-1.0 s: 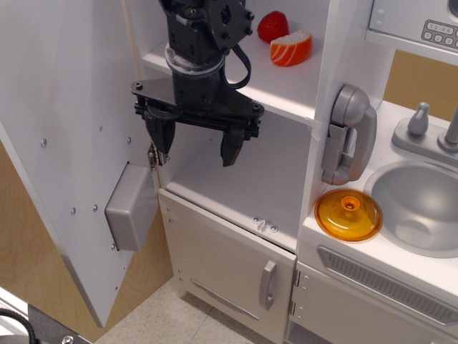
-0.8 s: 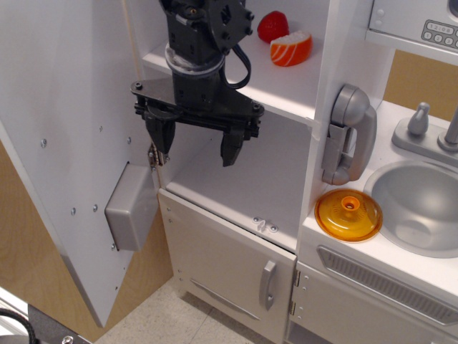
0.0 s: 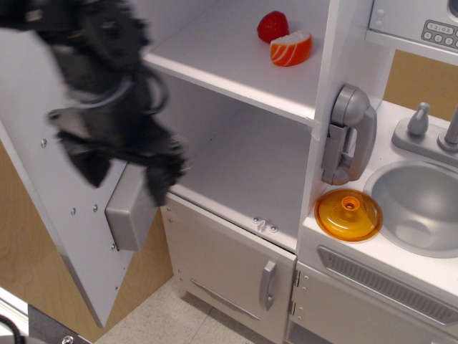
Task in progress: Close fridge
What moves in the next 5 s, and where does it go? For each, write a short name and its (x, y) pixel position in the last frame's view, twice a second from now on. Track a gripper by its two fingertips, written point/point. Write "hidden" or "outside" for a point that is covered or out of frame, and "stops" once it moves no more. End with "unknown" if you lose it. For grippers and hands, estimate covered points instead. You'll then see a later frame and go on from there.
white upper fridge door: (79, 136) (79, 136) (79, 136) (79, 136) (79, 136) (100, 140) (135, 146) (171, 141) (196, 133) (215, 125) (229, 117)
black robot gripper: (96, 187)/(159, 206) (29, 201)/(83, 224) (0, 210)/(34, 234) (0, 201)/(2, 225) outside outside (26, 153)/(73, 174) (90, 152)/(141, 168) (147, 138)/(200, 151) (186, 117)/(242, 126) (175, 81)/(230, 81)

